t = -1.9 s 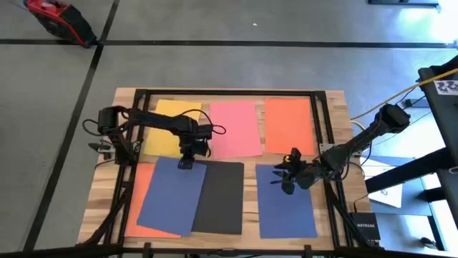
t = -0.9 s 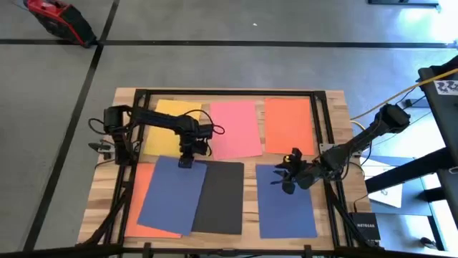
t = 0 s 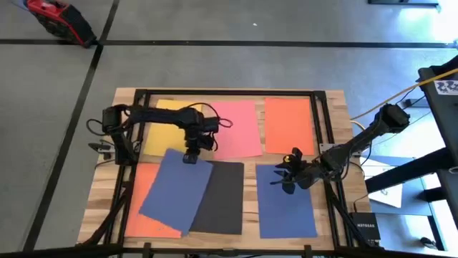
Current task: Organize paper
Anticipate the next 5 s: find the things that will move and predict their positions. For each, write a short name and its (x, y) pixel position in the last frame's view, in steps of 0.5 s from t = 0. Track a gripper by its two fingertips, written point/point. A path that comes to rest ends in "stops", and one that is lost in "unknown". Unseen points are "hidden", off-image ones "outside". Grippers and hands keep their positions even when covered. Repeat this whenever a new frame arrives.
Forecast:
blue paper sheet: (177, 189) (186, 186) stops
left gripper: (195, 156)/(198, 155) (206, 153)/(218, 150) (200, 152)/(221, 148) (196, 153)/(218, 152) (193, 154)/(212, 157) (192, 153)/(210, 157) stops

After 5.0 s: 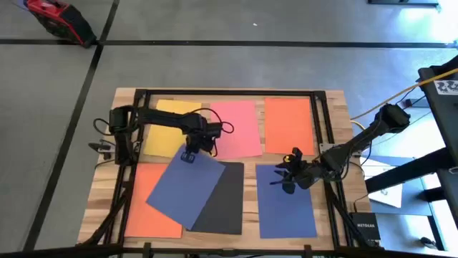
left gripper: (191, 150)/(210, 153) (191, 149)/(210, 153) (190, 149)/(210, 153) (191, 148)/(210, 150) (191, 146)/(211, 145) (190, 149)/(209, 150) (194, 150)/(213, 151) (213, 152)/(229, 150) (222, 156)/(234, 152) (210, 155)/(221, 151) (195, 154)/(204, 148)

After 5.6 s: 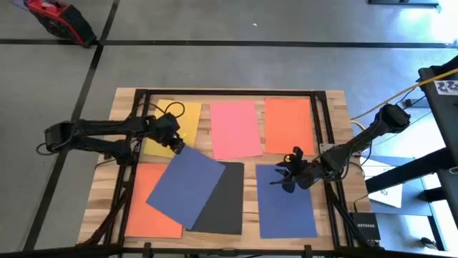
blue paper sheet: (186, 186) (187, 186) (188, 186) (189, 185) (194, 182) stops
left gripper: (176, 151)/(185, 145) (177, 153)/(185, 146) (179, 154)/(186, 147) (181, 155)/(189, 147) (187, 154)/(201, 146) (194, 151)/(206, 148) (193, 159)/(203, 156) (192, 167)/(199, 163) (193, 169)/(199, 165) stops
right gripper: (270, 183)/(275, 169) (270, 183)/(275, 169) (270, 183)/(275, 169) (270, 183)/(274, 170) (269, 179)/(267, 169) (254, 167)/(254, 160) (248, 175)/(247, 167) (242, 183)/(240, 173) (239, 186)/(238, 175) (238, 187)/(236, 177) (237, 188)/(235, 178)

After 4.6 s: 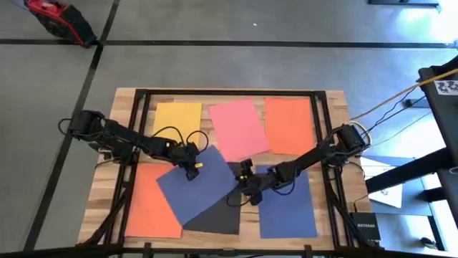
left gripper: (195, 170)/(201, 166) (195, 170)/(201, 166) (195, 170)/(201, 166) (195, 170)/(201, 166) (195, 170)/(201, 166) (195, 170)/(201, 166) (195, 170)/(201, 166) (195, 170)/(201, 166) (195, 171)/(202, 166) (200, 174)/(206, 170) (204, 178)/(210, 174)
right gripper: (238, 188)/(236, 177) (237, 188)/(235, 178) (238, 192)/(235, 182) (238, 192)/(235, 183) (238, 192)/(235, 183) (238, 192)/(235, 182) (237, 191)/(234, 182) (236, 191)/(234, 182) (233, 191)/(235, 183) stops

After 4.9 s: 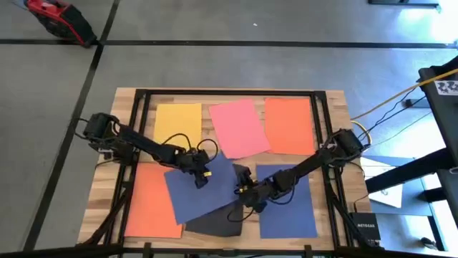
blue paper sheet: (203, 186) (202, 187) (203, 185) (203, 184) (203, 184) (203, 184) (203, 184) (203, 183) (214, 183) (243, 184) (259, 192)
left gripper: (204, 178)/(210, 174) (204, 178)/(210, 174) (204, 176)/(211, 172) (205, 175)/(211, 171) (205, 175)/(211, 171) (205, 175)/(211, 171) (205, 175)/(211, 171) (204, 173)/(210, 168) (205, 166)/(212, 161) stops
right gripper: (234, 193)/(236, 186) (235, 195)/(238, 188) (235, 195)/(238, 190) (234, 192)/(236, 190) (233, 191)/(234, 189) (233, 191)/(234, 189) (233, 191)/(233, 189) (233, 191)/(233, 189) (243, 183)/(244, 181) (263, 186)/(264, 183) (265, 191)/(266, 189)

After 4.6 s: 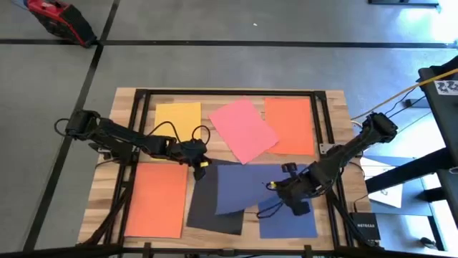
blue paper sheet: (248, 184) (260, 193) (271, 202) (275, 208) (276, 211) (276, 211) (275, 209) (274, 205) stops
left gripper: (205, 166)/(212, 161) (205, 167)/(212, 163) (205, 168)/(212, 164) (205, 170)/(212, 166) (207, 173)/(213, 169) (208, 179)/(214, 174) (207, 184)/(213, 179) (204, 187)/(211, 183) (208, 187)/(214, 183) (215, 190)/(221, 187) (222, 195)/(228, 192)
right gripper: (266, 186)/(267, 184) (264, 191)/(266, 189) (262, 196)/(264, 194) (261, 197)/(265, 193) (253, 183)/(258, 178) (241, 170)/(245, 165) (236, 169)/(241, 165) (238, 168)/(243, 164) (247, 168)/(254, 163) (260, 170)/(265, 163) (273, 173)/(276, 165)

